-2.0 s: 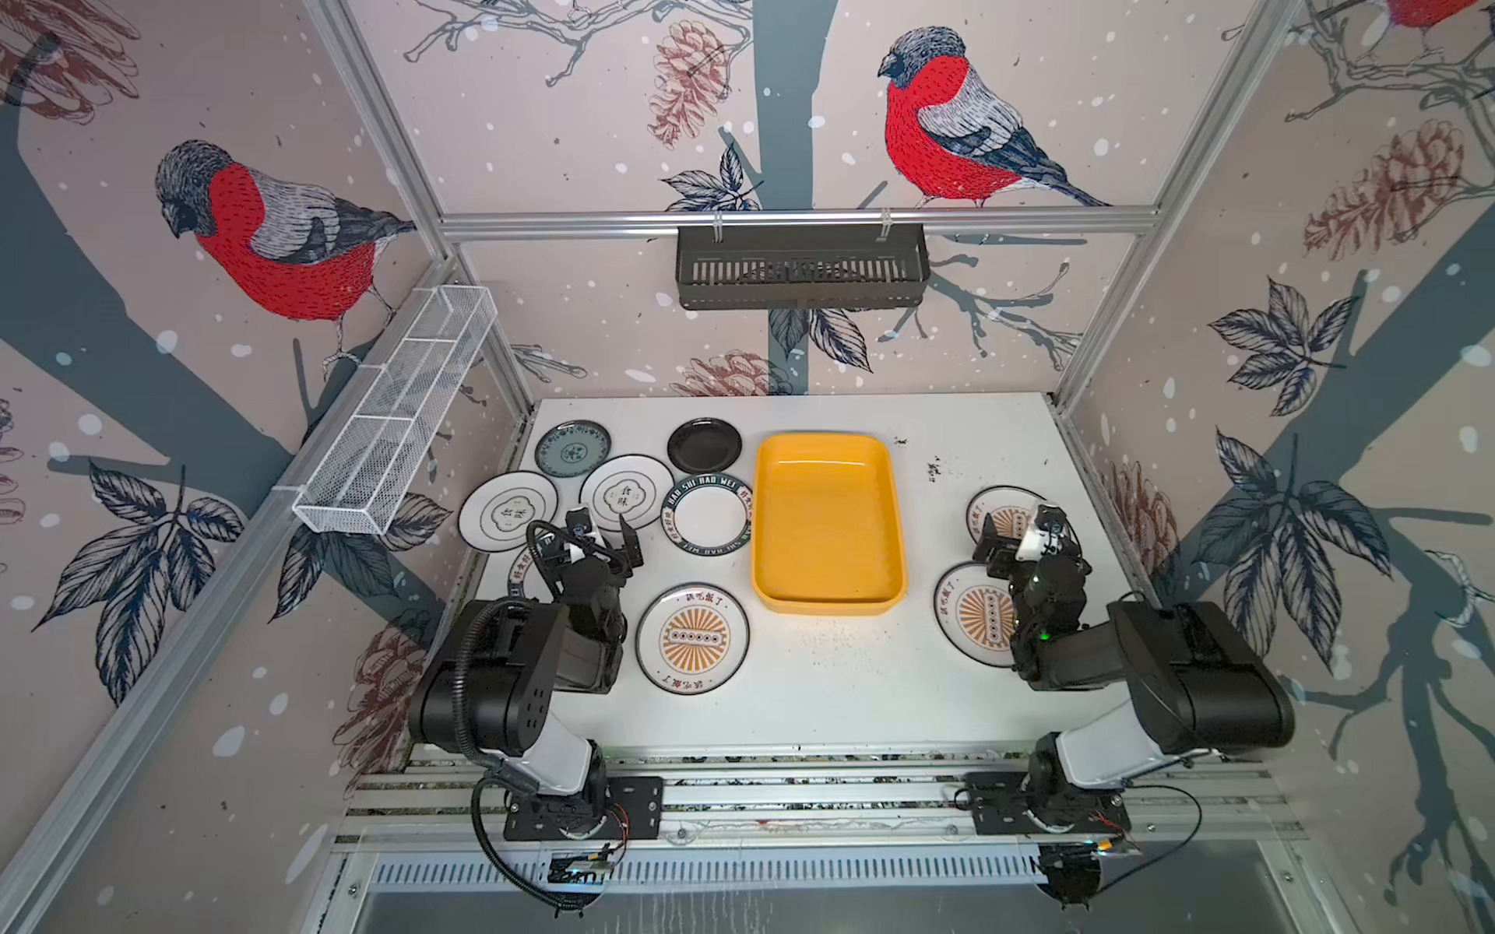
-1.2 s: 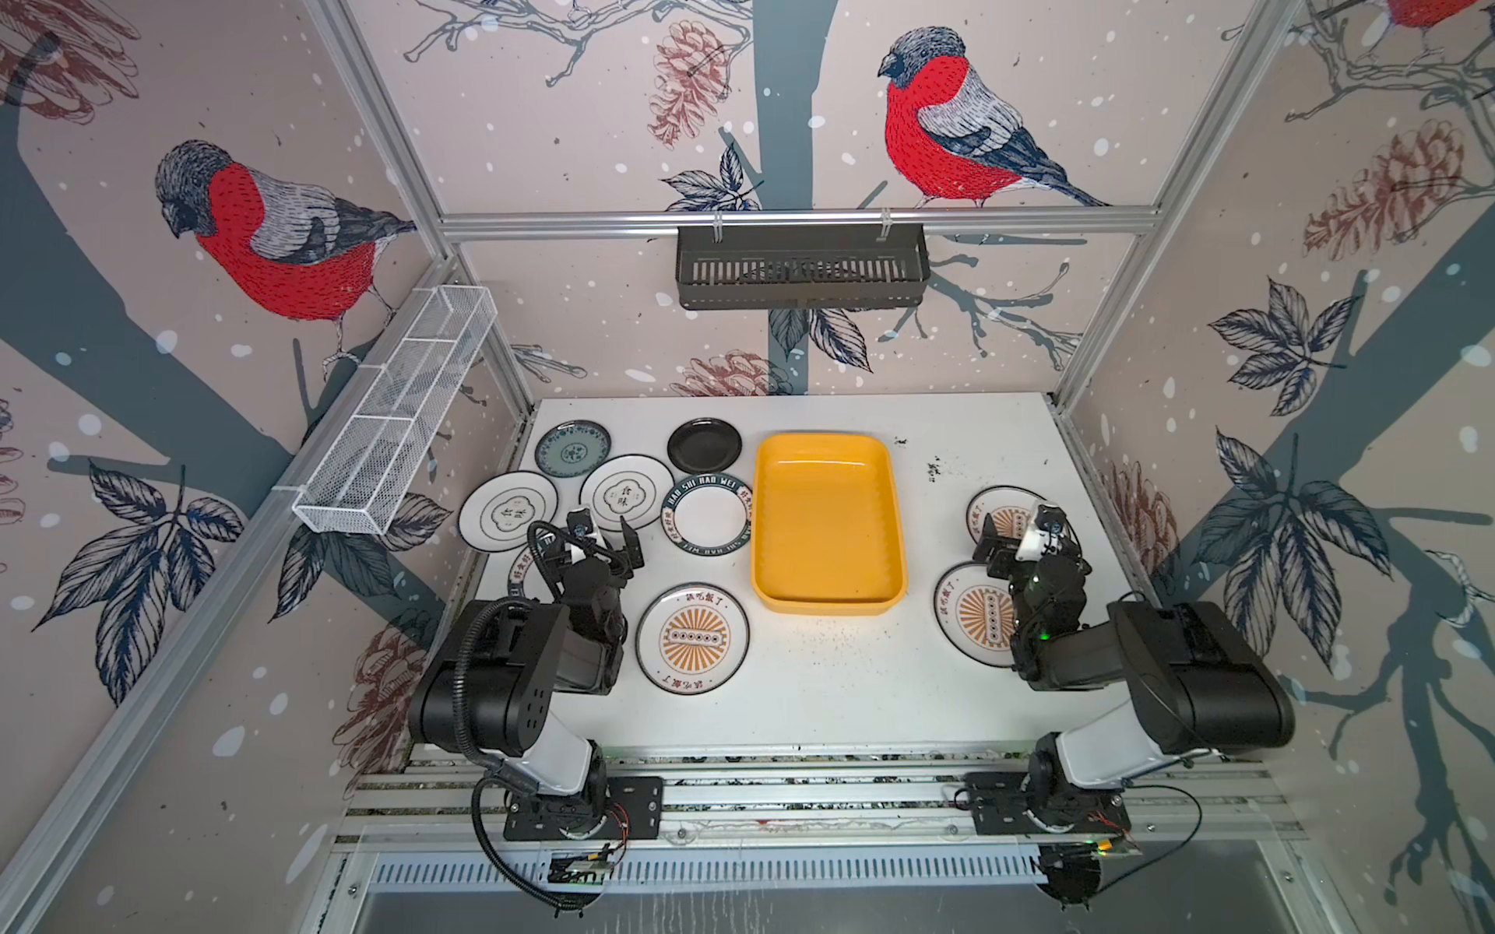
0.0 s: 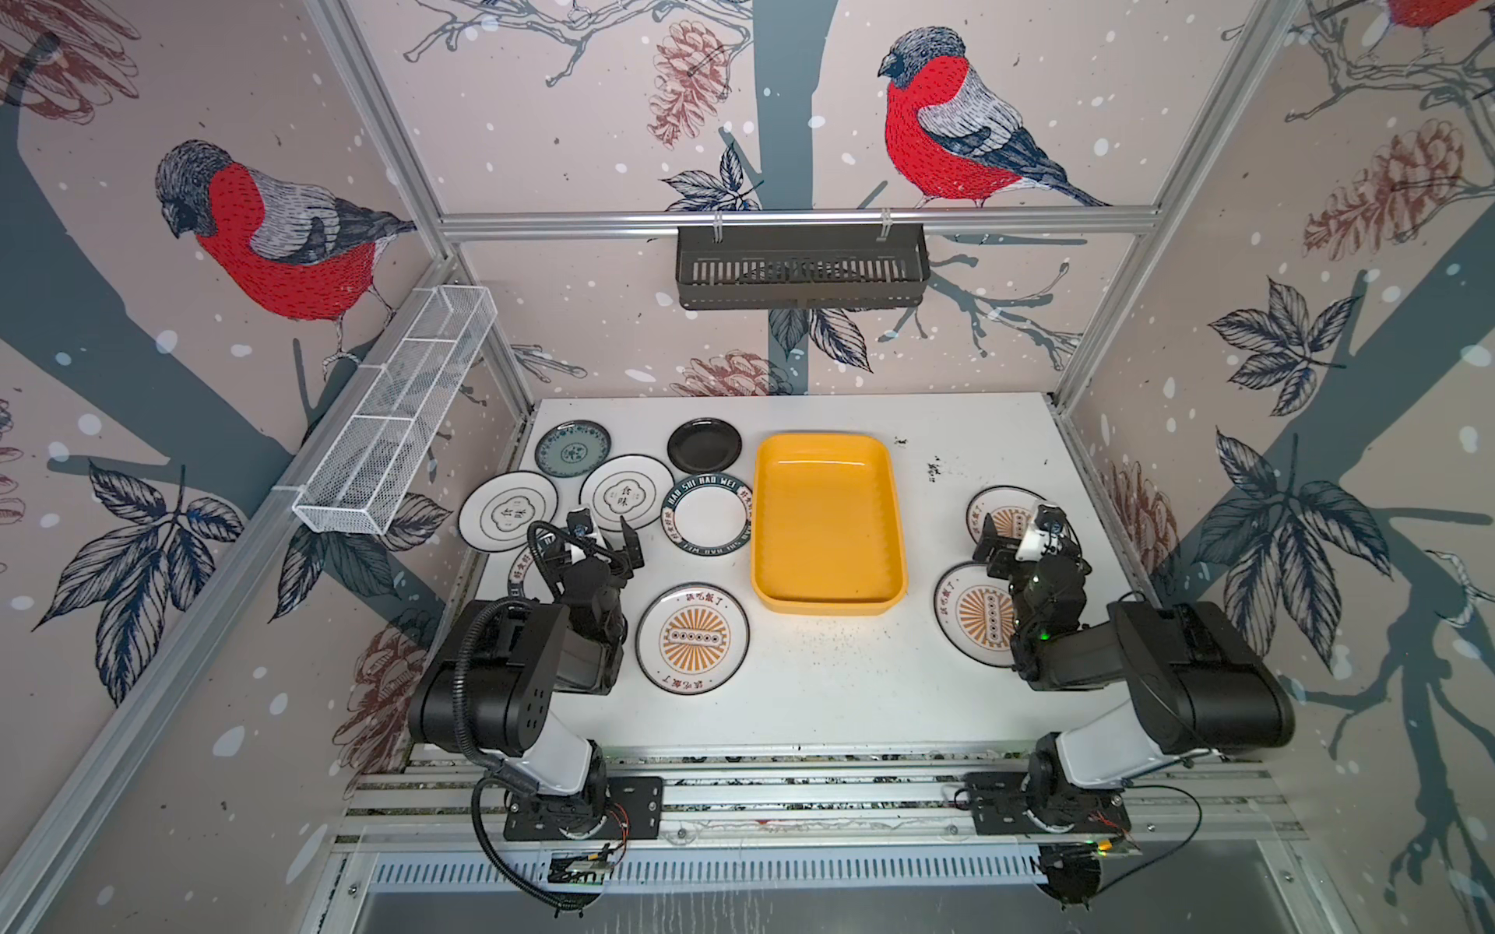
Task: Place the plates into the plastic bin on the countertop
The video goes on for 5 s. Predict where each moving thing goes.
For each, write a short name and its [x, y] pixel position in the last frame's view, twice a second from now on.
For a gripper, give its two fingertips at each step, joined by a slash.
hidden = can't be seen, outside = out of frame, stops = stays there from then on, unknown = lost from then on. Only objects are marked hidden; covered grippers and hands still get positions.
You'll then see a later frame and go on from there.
green-rimmed white plate: [708, 514] [708, 514] [708, 514] [708, 514] [708, 514] [708, 514] [710, 513] [713, 512] [712, 507] [715, 474] [740, 452]
robot's left gripper: [562, 533]/[619, 520] [562, 532]/[619, 519] [583, 438]/[643, 425] [692, 445]/[728, 424] [649, 471]/[688, 445] [637, 520]/[673, 497] [658, 531]/[681, 514] [670, 527]/[681, 519] [674, 512]/[675, 511] [664, 480]/[666, 479] [698, 445]/[700, 444]
robot's right gripper: [988, 517]/[1048, 527] [989, 515]/[1049, 525] [955, 431]/[1005, 446] [886, 419]/[919, 437] [853, 398]/[892, 412] [771, 415]/[812, 415] [755, 422]/[799, 420] [772, 420]/[817, 421] [792, 414]/[838, 419] [827, 413]/[871, 422] [822, 425]/[861, 431]

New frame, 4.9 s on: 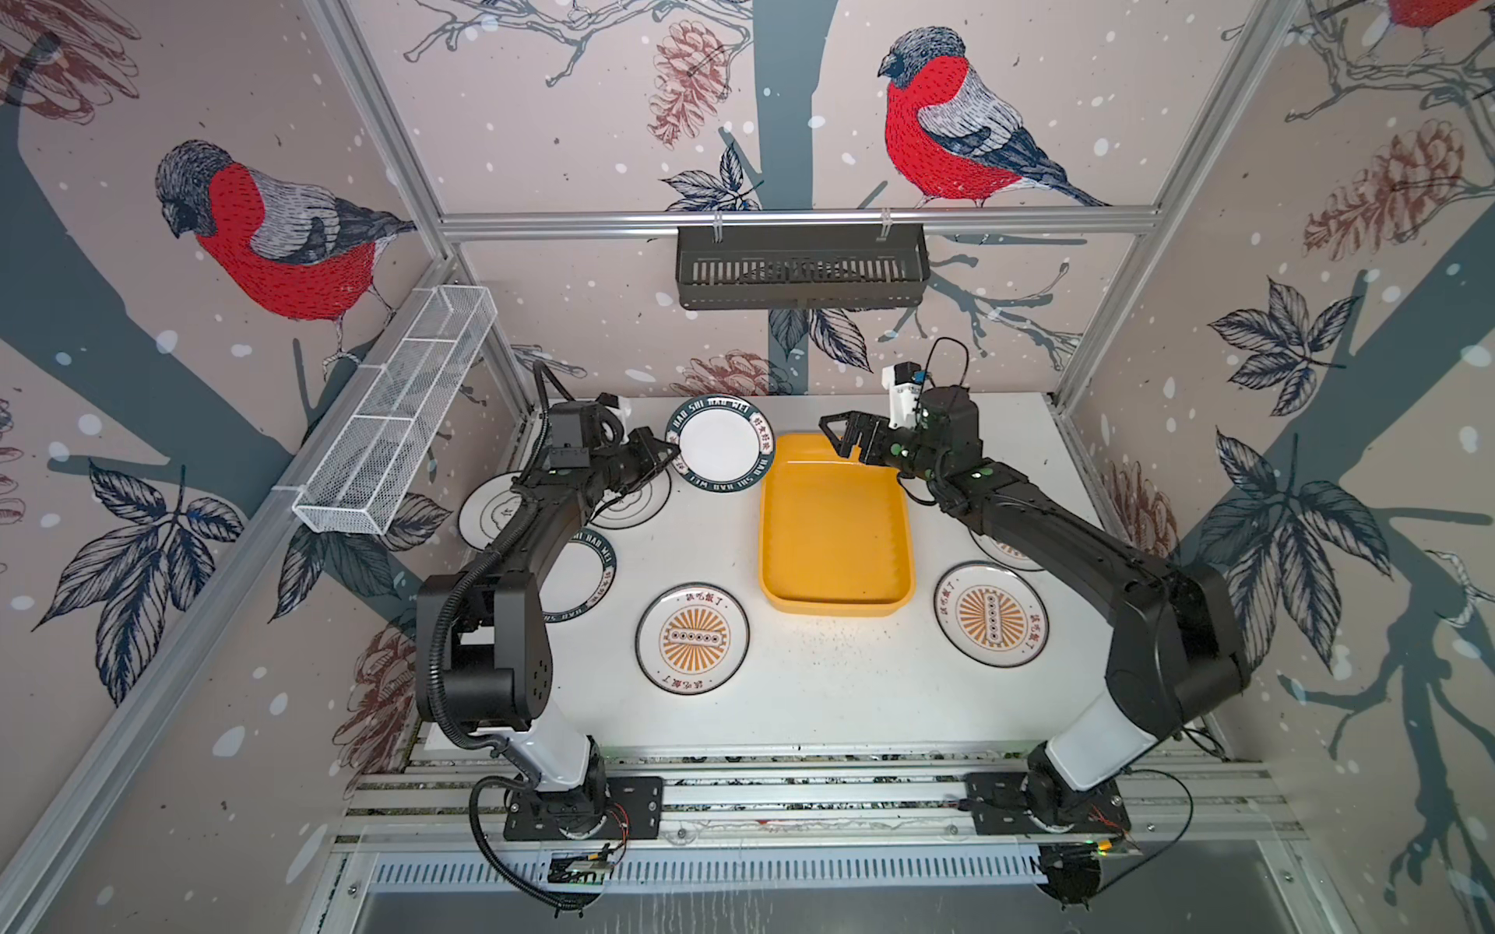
green-rimmed white plate: [720, 444] [796, 475] [824, 501] [839, 516] stops
robot's left gripper: [678, 450]/[679, 449] [753, 469]/[755, 468] [790, 490]/[791, 489] [803, 503]/[805, 502] [794, 504]/[805, 502] [785, 489]/[810, 484] [767, 443]/[801, 436] [681, 513]/[726, 487] [624, 606]/[663, 568] [630, 662]/[660, 624] [662, 670]/[682, 637]
robot's right gripper: [822, 421]/[861, 427] [862, 418]/[902, 426] [938, 416]/[984, 433] [954, 423]/[1002, 443] [956, 424]/[1005, 444] [956, 424]/[1005, 444] [944, 423]/[993, 442] [895, 439]/[939, 446] [821, 450]/[865, 446] [777, 466]/[825, 458] [775, 460]/[824, 454]

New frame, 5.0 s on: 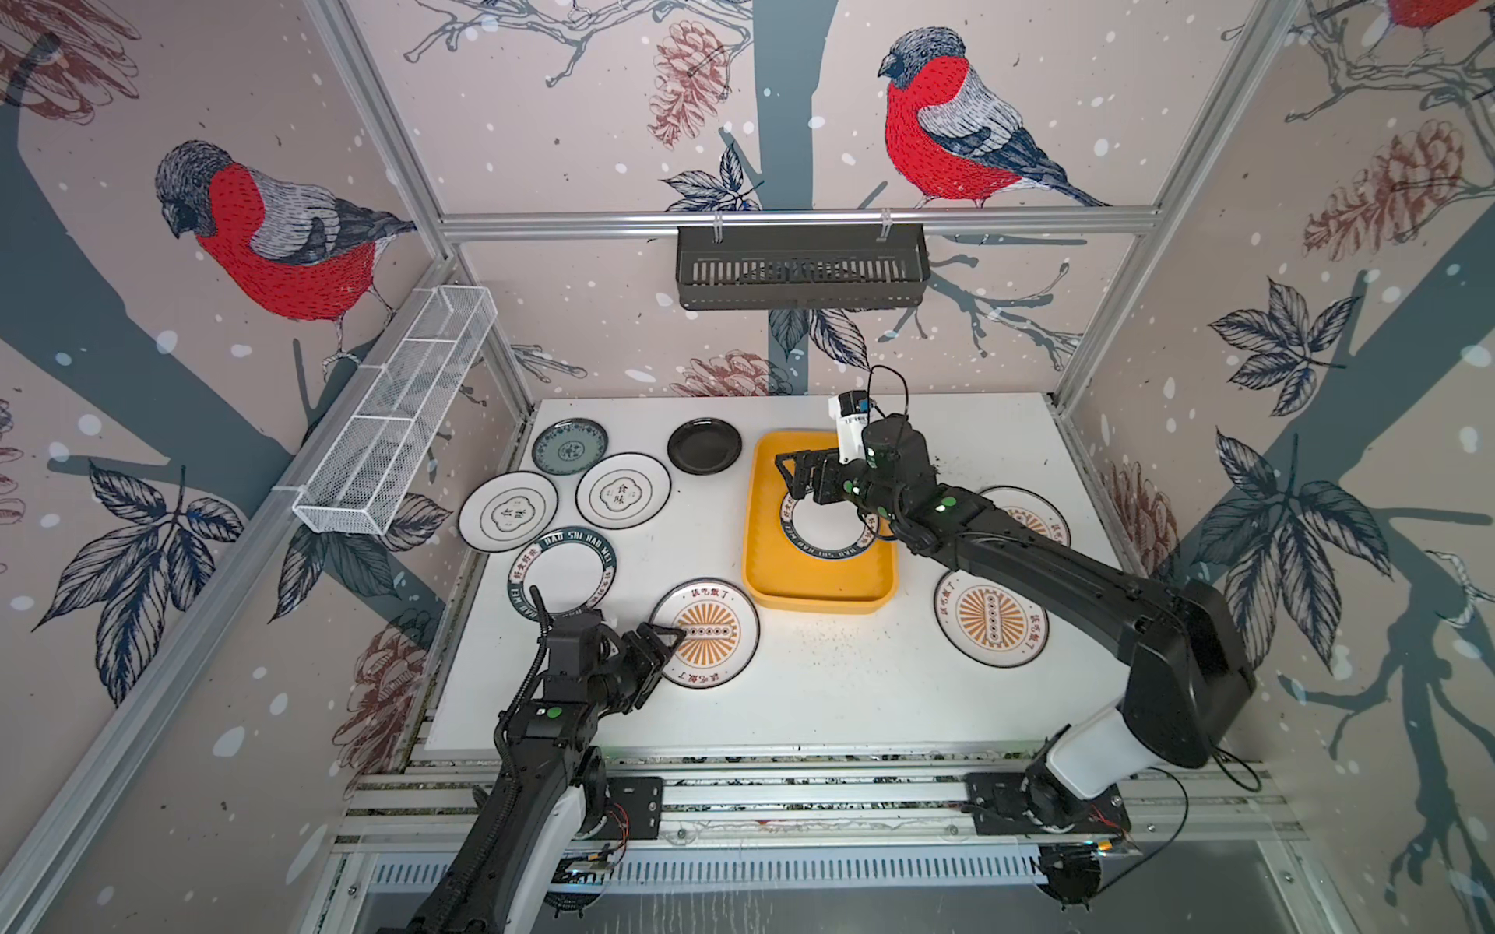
orange sunburst plate: [703, 633] [710, 623] [689, 573] [703, 486] [782, 478] [822, 492] [830, 502] stops
robot's left gripper: [664, 670]/[682, 638] [673, 654]/[674, 651] [655, 616]/[656, 614] [647, 490]/[649, 488] [747, 483]/[749, 482] [782, 486]/[784, 485] [792, 498]/[794, 497] [790, 504]/[803, 498] [791, 503]/[818, 493] [784, 505]/[822, 495] [770, 477]/[817, 467]
robot's right gripper: [776, 460]/[825, 454] [791, 462]/[841, 460] [809, 449]/[860, 450] [881, 411]/[931, 421] [949, 415]/[999, 433] [969, 431]/[1018, 456] [983, 442]/[1032, 471] [980, 439]/[1031, 468] [981, 441]/[1032, 470] [989, 454]/[1037, 486] [1011, 463]/[1052, 503]

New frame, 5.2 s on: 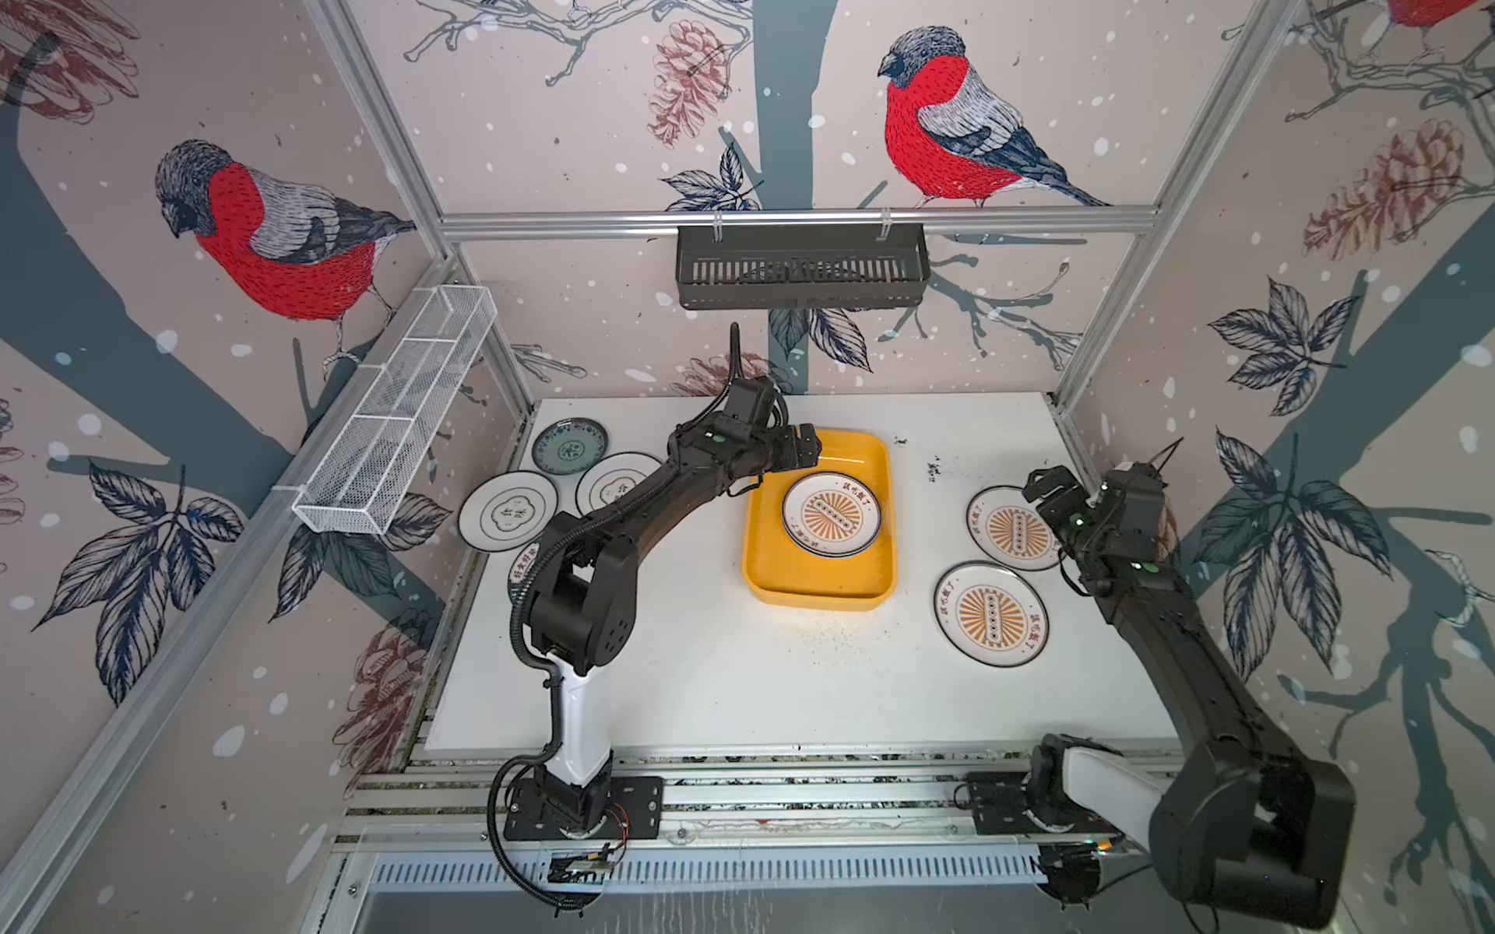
orange sunburst plate: [1016, 528] [1016, 528] [1015, 527] [1012, 524] [1004, 518] [999, 508] [998, 468] [907, 452] [846, 476] [831, 491] [828, 498]
robot's left gripper: [773, 455]/[821, 447] [866, 437]/[906, 439] [897, 451]/[940, 459] [887, 449]/[932, 457] [875, 442]/[921, 449] [849, 451]/[897, 458] [803, 475]/[852, 477] [762, 480]/[810, 474] [732, 495]/[781, 488] stops
robot's right gripper: [1034, 474]/[1070, 519] [1071, 491]/[1097, 535] [1049, 522]/[1074, 564] [1031, 527]/[1046, 553] [1034, 545]/[1036, 551] [1035, 540]/[1036, 542] [1042, 491]/[1044, 494] [951, 457]/[952, 460] [878, 490]/[880, 493] [862, 510]/[863, 513] [859, 518]/[860, 521]

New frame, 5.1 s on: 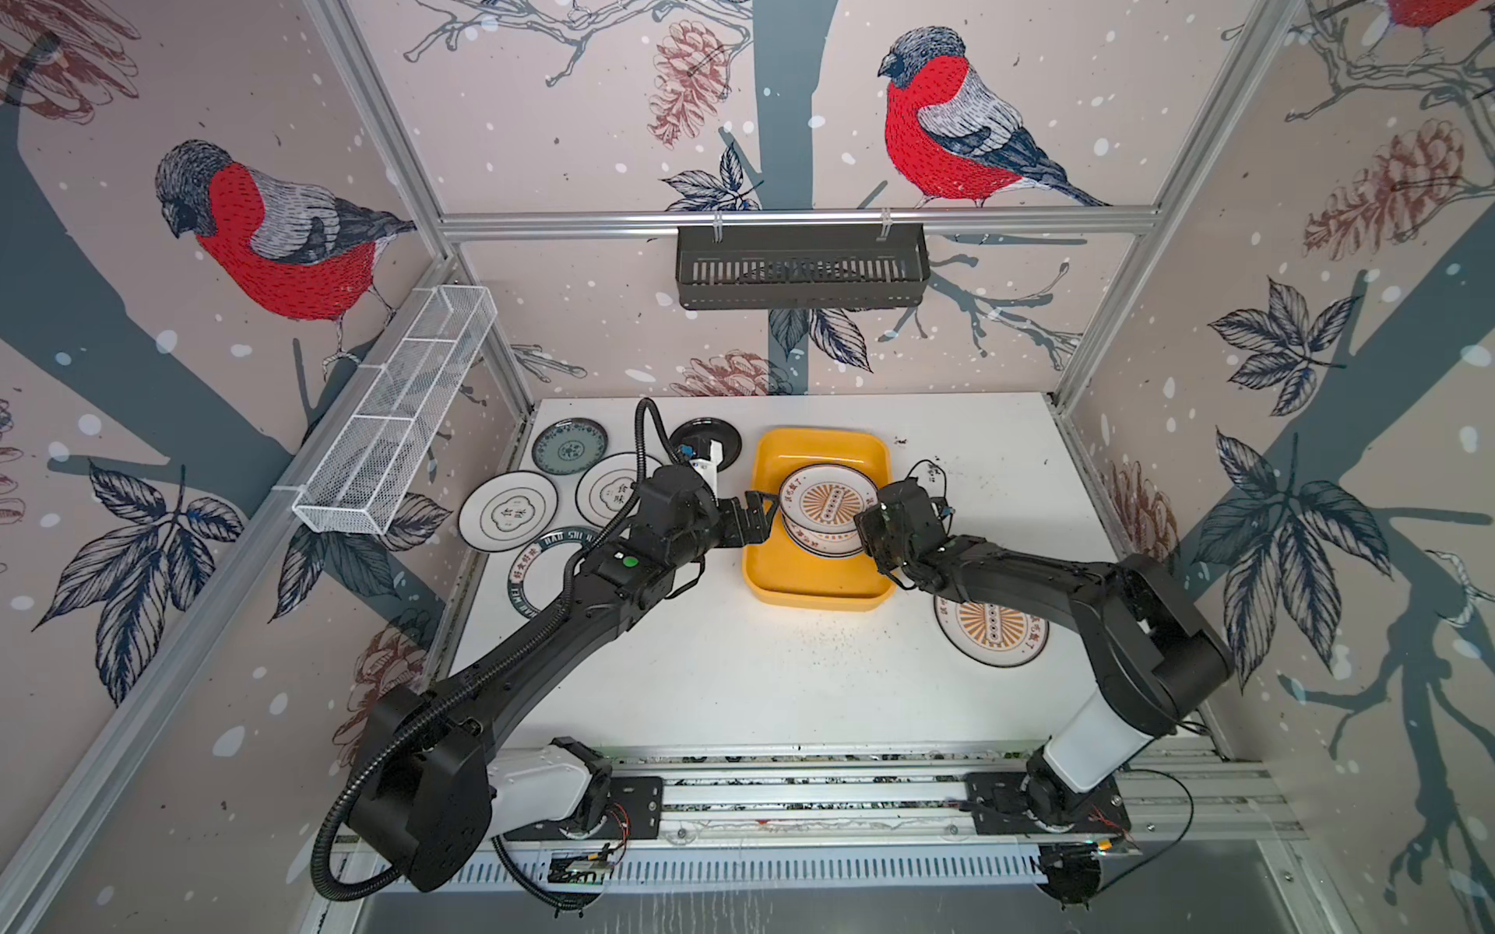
robot's left gripper: [728, 503]/[777, 499] [724, 507]/[773, 503] [724, 507]/[773, 503] [717, 505]/[766, 499] [653, 509]/[696, 485] [576, 565]/[608, 522] [546, 609]/[570, 558] [560, 644]/[565, 590] [562, 632]/[562, 587] [566, 615]/[567, 604] [563, 607]/[563, 604]
robot's right gripper: [859, 521]/[860, 524] [856, 523]/[860, 532] [854, 506]/[866, 538] [849, 499]/[866, 544] [849, 432]/[884, 469] [813, 404]/[859, 407] [795, 387]/[830, 385] [812, 390]/[843, 392] [835, 394]/[867, 399] stops

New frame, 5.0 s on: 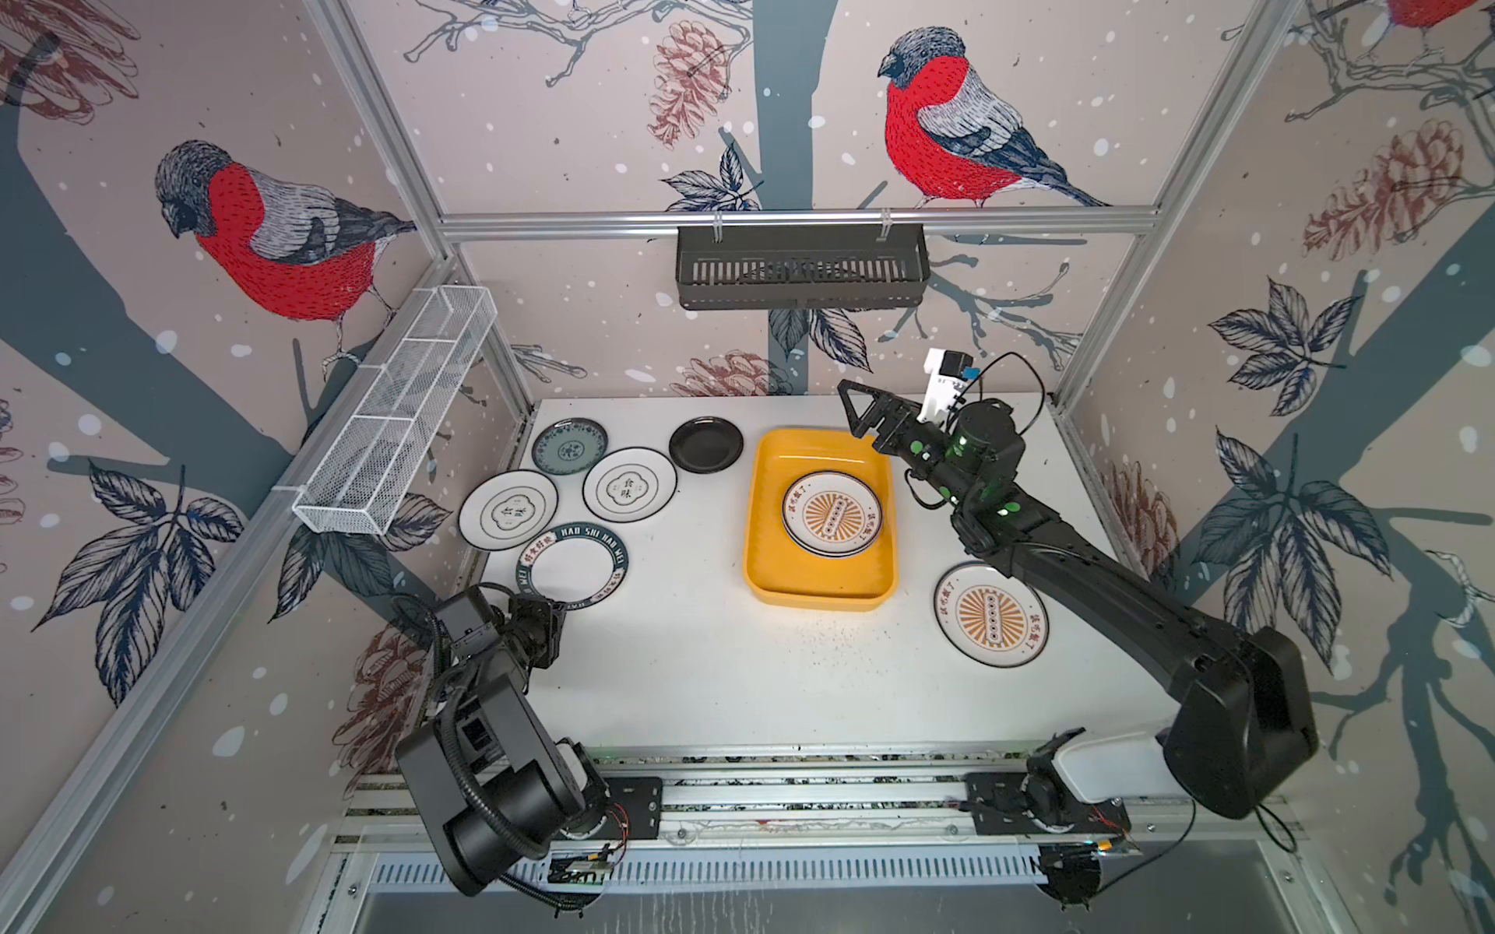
green-rimmed white plate: [572, 565] [580, 531] [679, 497] [782, 465] [817, 495] [833, 504] stops
robot's left gripper: [563, 607]/[564, 604] [569, 578]/[569, 575] [649, 514]/[649, 512] [745, 489]/[746, 488] [782, 512]/[784, 511] [796, 514]/[797, 513] [795, 513]/[807, 504] [777, 501]/[807, 485] [769, 476]/[803, 461] [791, 480]/[825, 472] [792, 482]/[824, 475]
robot's right gripper: [842, 384]/[877, 395] [852, 390]/[893, 402] [900, 390]/[943, 407] [944, 407]/[989, 431] [1000, 446]/[1045, 482] [1013, 456]/[1057, 496] [1021, 456]/[1064, 499] [1035, 472]/[1077, 519] [1069, 532]/[1104, 585] [1054, 598]/[1085, 655] [1005, 596]/[1041, 645]

